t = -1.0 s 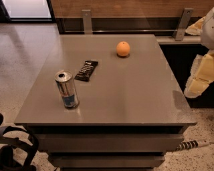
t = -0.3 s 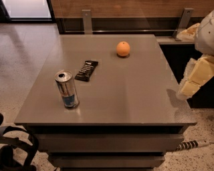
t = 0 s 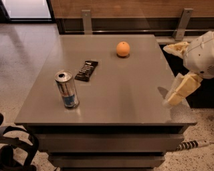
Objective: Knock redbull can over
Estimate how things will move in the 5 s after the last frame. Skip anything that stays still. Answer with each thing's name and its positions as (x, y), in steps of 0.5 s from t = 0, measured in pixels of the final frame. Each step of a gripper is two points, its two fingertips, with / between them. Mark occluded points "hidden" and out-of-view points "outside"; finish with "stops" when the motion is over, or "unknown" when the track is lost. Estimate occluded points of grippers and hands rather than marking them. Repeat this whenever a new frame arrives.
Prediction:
robot gripper: (165, 48)/(166, 104) (141, 55)/(140, 110) (125, 55)/(124, 111) (117, 52)/(116, 108) (114, 54)/(110, 104) (108, 59)/(102, 103) (101, 67)/(94, 110) (94, 69)/(87, 113) (87, 71)/(80, 116) (77, 77)/(71, 111) (72, 81)/(67, 107)

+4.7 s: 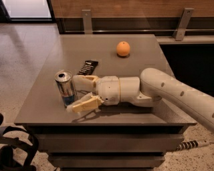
silver and blue Red Bull can: (67, 90) (66, 92) (64, 94) (66, 92) (73, 86) (82, 82) (91, 82) (99, 82) (100, 88) (98, 93) (98, 93)
robot gripper: (74, 78)/(69, 109) (71, 82)/(66, 105) (68, 86)/(64, 101) (69, 85)/(65, 100) (75, 80)/(72, 94) (82, 76)/(81, 89) (91, 76)/(90, 89) (99, 76)/(98, 89) (100, 82)/(99, 95) (98, 87)/(97, 101) (98, 87)/(97, 101)

